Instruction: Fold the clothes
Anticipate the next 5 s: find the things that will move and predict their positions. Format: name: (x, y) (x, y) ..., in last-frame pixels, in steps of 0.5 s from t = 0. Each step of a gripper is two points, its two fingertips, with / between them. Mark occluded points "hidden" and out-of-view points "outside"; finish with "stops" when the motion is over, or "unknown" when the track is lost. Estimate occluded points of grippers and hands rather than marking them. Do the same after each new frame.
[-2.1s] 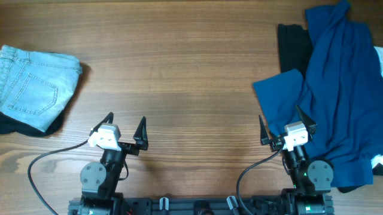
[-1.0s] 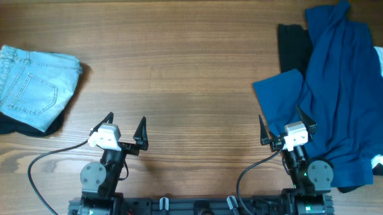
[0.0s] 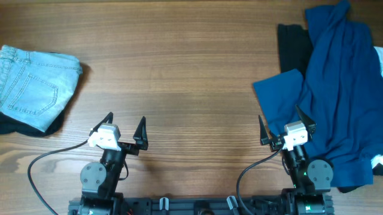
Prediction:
blue t-shirt: (336, 102) (336, 102) (336, 102) (337, 102) (337, 103) (312, 96) (274, 96) (274, 96) (209, 90) (209, 90) (197, 86)
white garment: (353, 107) (353, 107) (353, 107) (353, 107) (353, 107) (350, 109) (345, 110) (345, 110) (335, 110) stops
black garment: (317, 110) (317, 110) (317, 110) (317, 110) (317, 110) (317, 111) (316, 112) (316, 112) (314, 118) stops
robot's left gripper: (113, 113)/(143, 117) (116, 117)/(145, 119) (131, 115)/(158, 115) (132, 113)/(158, 113) (132, 111)/(158, 112) (132, 109)/(158, 110) (149, 115)/(171, 108) (196, 123)/(196, 122) (120, 104)/(130, 82) (182, 143)/(199, 126) (142, 115)/(142, 115)
robot's right gripper: (261, 116)/(293, 106) (260, 117)/(290, 110) (253, 105)/(280, 106) (260, 99)/(278, 102) (272, 106)/(273, 106) (178, 87)/(178, 87) (231, 78)/(263, 79) (244, 90)/(276, 95) (246, 92)/(278, 97) (246, 93)/(279, 98) (251, 95)/(283, 100)

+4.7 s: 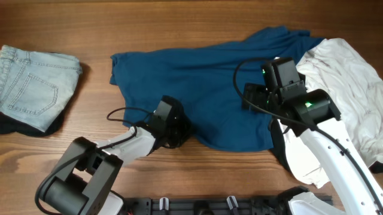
blue t-shirt: (209, 90) (189, 84) (181, 81) (180, 82) (170, 89) (169, 92) stops
white garment: (335, 110) (333, 110) (333, 110) (333, 110) (330, 107) (332, 104) (336, 107) (341, 111) (349, 116) (350, 119) (349, 119)
black garment: (314, 118) (313, 119) (312, 119) (312, 119) (312, 119) (315, 119) (322, 122) (330, 124) (337, 126) stops
robot's left gripper: (195, 131)/(197, 129) (123, 130)/(131, 110) (159, 155)/(176, 135) (165, 125)/(165, 125) (104, 137)/(104, 137) (109, 143)/(109, 143) stops
robot's right gripper: (247, 94)/(279, 99) (257, 97)/(289, 105) (259, 104)/(290, 112) (260, 107)/(291, 115) (268, 114)/(269, 115) (281, 110)/(281, 111) (296, 82)/(298, 82) (286, 73)/(286, 73) (324, 65)/(333, 70) (268, 93)/(283, 97) (256, 94)/(269, 100)

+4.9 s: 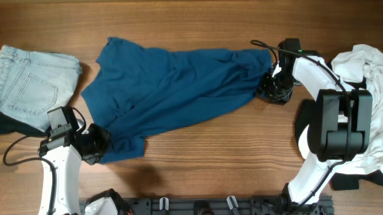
blue t-shirt: (168, 93) (168, 93) (168, 93) (157, 95) (133, 100) (115, 104) (114, 106) (113, 106) (113, 106) (113, 106) (122, 101)
robot's left gripper: (110, 142)/(110, 142) (110, 142)/(110, 142) (110, 142)/(110, 142) (110, 142)/(110, 142) (76, 88)/(76, 87) (56, 70)/(56, 70) (57, 64)/(57, 64) stops
robot's right gripper: (256, 95)/(269, 101) (266, 88)/(267, 88) (261, 98)/(270, 102) (262, 92)/(263, 92) (312, 55)/(312, 55) (295, 81)/(302, 82) (173, 152)/(182, 137) (164, 150)/(171, 137) (161, 154)/(167, 141) (163, 152)/(167, 143) (178, 131)/(178, 131)

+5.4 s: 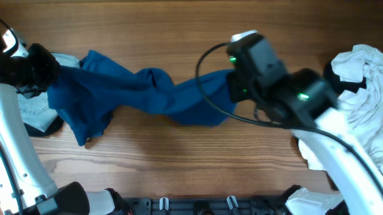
blue t-shirt: (133, 94) (162, 79) (168, 43) (169, 26) (197, 71) (195, 82) (195, 75) stops
robot's left gripper: (60, 70)/(60, 70) (40, 52)/(40, 52) outside (112, 47)/(112, 47) (122, 131)/(122, 131) (111, 115)/(111, 115) (125, 83)/(126, 82) (107, 96)/(122, 84) (113, 90)/(113, 90) (104, 86)/(111, 77) (91, 96)/(106, 82)
robot's right gripper: (243, 73)/(243, 73) (327, 43)/(327, 43) outside (316, 41)/(316, 41) (302, 116)/(303, 116) (306, 108)/(306, 108) (288, 81)/(289, 81) (289, 90)/(297, 93) (278, 104)/(283, 106) (280, 106)/(285, 108) (280, 107)/(285, 110)

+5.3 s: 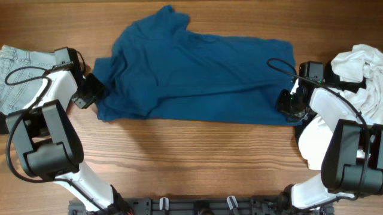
blue t-shirt: (193, 76) (188, 90) (187, 94) (187, 94) (187, 94) (187, 95) (186, 95) (187, 105) (186, 115) stops
robot's left gripper: (98, 97)/(99, 97) (90, 130)/(90, 130) (83, 60)/(103, 45) (130, 34)/(152, 31) (142, 41)/(142, 41) (141, 52)/(141, 51) (141, 57)/(141, 57) (120, 58)/(120, 58) (117, 94)/(117, 93) (113, 108)/(120, 106) (116, 106)/(124, 104)
robot's right gripper: (279, 110)/(284, 112) (281, 121)/(283, 123) (273, 83)/(295, 92) (272, 86)/(293, 95) (274, 86)/(291, 93) (270, 54)/(286, 60) (278, 54)/(279, 55) (293, 70)/(294, 71) (299, 97)/(299, 97) (297, 104)/(306, 106) (297, 112)/(310, 116)

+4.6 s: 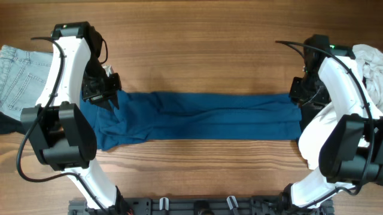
blue t-shirt: (186, 117) (185, 117) (184, 117) (184, 117) (184, 117) (184, 117) (183, 116) (183, 116) (184, 116) (192, 114) (176, 116)
robot's left gripper: (114, 110)/(118, 109) (119, 112)/(124, 111) (110, 114)/(110, 114) (109, 127)/(112, 126) (89, 104)/(115, 90) (104, 101)/(108, 99) (89, 109)/(90, 108) (78, 111)/(97, 97) (92, 104)/(113, 91) stops
robot's right gripper: (297, 104)/(309, 107) (297, 112)/(310, 116) (296, 111)/(310, 115) (296, 111)/(310, 115) (290, 108)/(306, 113) (287, 108)/(302, 113) (287, 108)/(302, 113) (292, 109)/(313, 117) (278, 107)/(296, 113) (291, 105)/(291, 106) (243, 94)/(243, 95)

